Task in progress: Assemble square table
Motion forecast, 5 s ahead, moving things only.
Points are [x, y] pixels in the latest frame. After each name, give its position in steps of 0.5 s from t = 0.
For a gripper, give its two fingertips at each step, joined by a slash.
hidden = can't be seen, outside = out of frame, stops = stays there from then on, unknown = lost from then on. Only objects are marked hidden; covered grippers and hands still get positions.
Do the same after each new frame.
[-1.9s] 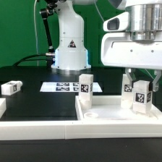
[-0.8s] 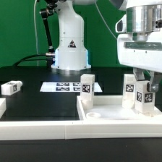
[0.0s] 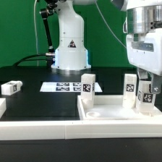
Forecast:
gripper: [147, 87]/[153, 91] [142, 86]/outside [138, 87]/outside [133, 88]/outside [132, 89]/outside [140, 88]/[153, 88] [139, 88]/[153, 88] [140, 88]/[151, 90] [142, 88]/[149, 90] [145, 88]/[149, 91] [145, 88]/[151, 92]

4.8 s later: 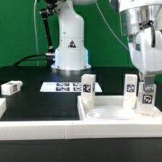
gripper: [147, 88]/[149, 91] [139, 87]/[153, 92] [135, 88]/[157, 91] [131, 87]/[161, 89] [131, 89]/outside [137, 89]/[156, 89] [139, 89]/[153, 89] [139, 89]/[150, 90] [143, 88]/[150, 90] [147, 88]/[151, 90] [141, 86]/[156, 91]

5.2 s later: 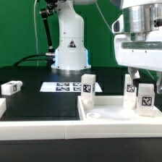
gripper: [139, 86]/[158, 91] [135, 87]/outside [132, 89]/outside [134, 90]/[159, 90] [140, 90]/[153, 90] [140, 90]/[152, 91] [144, 89]/[153, 91] [147, 89]/[152, 92] [147, 89]/[152, 92] [141, 88]/[158, 94] [137, 89]/[161, 94]

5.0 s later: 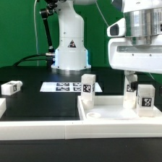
white table leg: [146, 101] [146, 101] [145, 101] [143, 101] [142, 101] [143, 101] [145, 101] stops
gripper: [137, 89]/[161, 94] [133, 90]/outside [129, 91]/[160, 91] [136, 92]/[150, 91] [136, 91]/[150, 92] [138, 91]/[150, 93] [142, 91]/[150, 94] [145, 91]/[149, 94] [146, 90]/[150, 95] [142, 88]/[157, 95] [138, 89]/[161, 94]

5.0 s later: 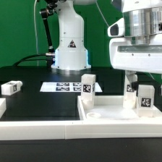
gripper: [138, 89]/[161, 94] [133, 89]/outside [129, 90]/[160, 90] [132, 91]/[157, 90] [137, 90]/[151, 90] [138, 89]/[151, 91] [141, 89]/[151, 91] [145, 89]/[150, 92] [146, 89]/[148, 92] [141, 87]/[153, 94] [136, 88]/[159, 93]

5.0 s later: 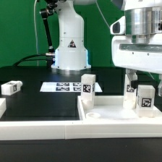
gripper: [136, 88]/[159, 93] [124, 77]/[151, 78] [106, 69]/[132, 69] [100, 72]/[128, 72] [77, 71]/[104, 70] [56, 72]/[81, 71] [53, 72]/[76, 72] [28, 74]/[49, 75] [26, 75]/[46, 75] [4, 75]/[24, 75] outside/[18, 77]

